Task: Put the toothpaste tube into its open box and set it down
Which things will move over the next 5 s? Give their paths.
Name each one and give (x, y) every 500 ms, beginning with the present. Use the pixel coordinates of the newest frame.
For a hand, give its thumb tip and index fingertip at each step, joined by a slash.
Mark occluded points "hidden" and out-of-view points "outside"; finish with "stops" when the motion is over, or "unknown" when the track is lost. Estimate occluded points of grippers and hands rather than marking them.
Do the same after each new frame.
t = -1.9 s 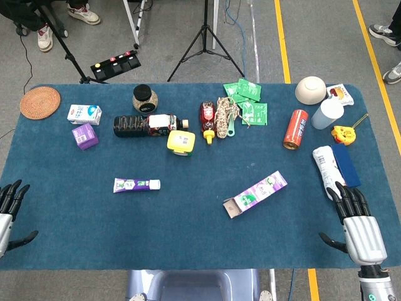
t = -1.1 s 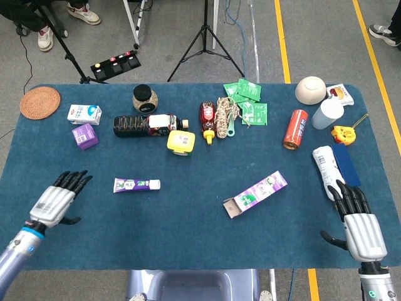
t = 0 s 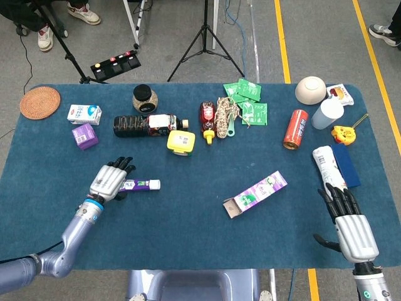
purple toothpaste tube: (137, 185) (137, 185) (135, 187) (132, 181) (128, 175) (114, 166) (105, 164) (101, 163) (117, 173) (137, 181) (151, 183)
open toothpaste box: (256, 194) (256, 194) (256, 194) (256, 194) (256, 194) (256, 194) (256, 194) (252, 197) (238, 191) (222, 189) (209, 188)
left robot hand: (125, 195)/(135, 167) (131, 194)/(137, 173) (132, 193)/(135, 178) (128, 187)/(131, 174) (123, 181)/(125, 167) (109, 174)/(109, 159) (100, 172)/(98, 157) (97, 171)/(96, 157) (111, 181)/(111, 166) (131, 188)/(132, 173) (144, 190)/(147, 176)
right robot hand: (314, 235)/(318, 190) (311, 236)/(315, 191) (310, 238)/(313, 193) (310, 238)/(311, 193) (299, 231)/(286, 189) (280, 216)/(256, 184) (274, 206)/(249, 177) (268, 202)/(255, 184) (256, 200)/(244, 179) (239, 201)/(230, 179) (226, 201)/(219, 178)

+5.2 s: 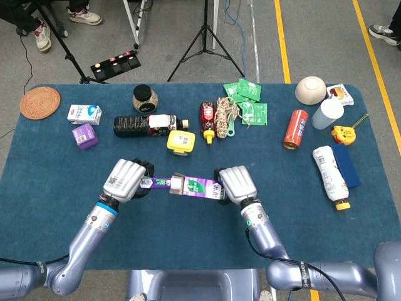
purple toothpaste tube: (155, 183) (159, 184) (157, 183) (157, 181) (164, 184) (172, 186) (179, 187) (186, 186) hidden hidden hidden
left robot hand: (148, 189)/(152, 176) (154, 190)/(158, 176) (153, 189)/(157, 174) (151, 188)/(157, 171) (157, 190)/(166, 169) (164, 192)/(174, 171) (168, 192)/(179, 168) (168, 189)/(182, 149) (123, 173)/(125, 123) (90, 168)/(87, 117) (77, 172)/(73, 122)
right robot hand: (221, 201)/(216, 177) (221, 203)/(215, 178) (221, 201)/(216, 177) (222, 201)/(216, 177) (219, 202)/(213, 178) (217, 204)/(212, 180) (217, 202)/(213, 178) (217, 201)/(216, 177) (211, 204)/(210, 178) (213, 199)/(212, 175) (223, 198)/(218, 175)

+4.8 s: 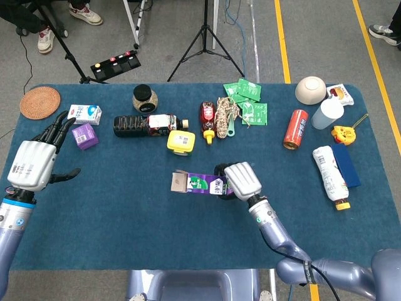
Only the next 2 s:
open toothpaste box: (206, 184) (214, 189) (217, 187) stops
left robot hand: (80, 170)/(75, 119) (74, 176)/(70, 126) (65, 193)/(61, 143) (46, 217)/(35, 169) (42, 227)/(32, 181)
right robot hand: (219, 196)/(216, 174) (229, 201)/(221, 178) (229, 201)/(223, 161) (258, 206)/(256, 166) (299, 231)/(301, 193)

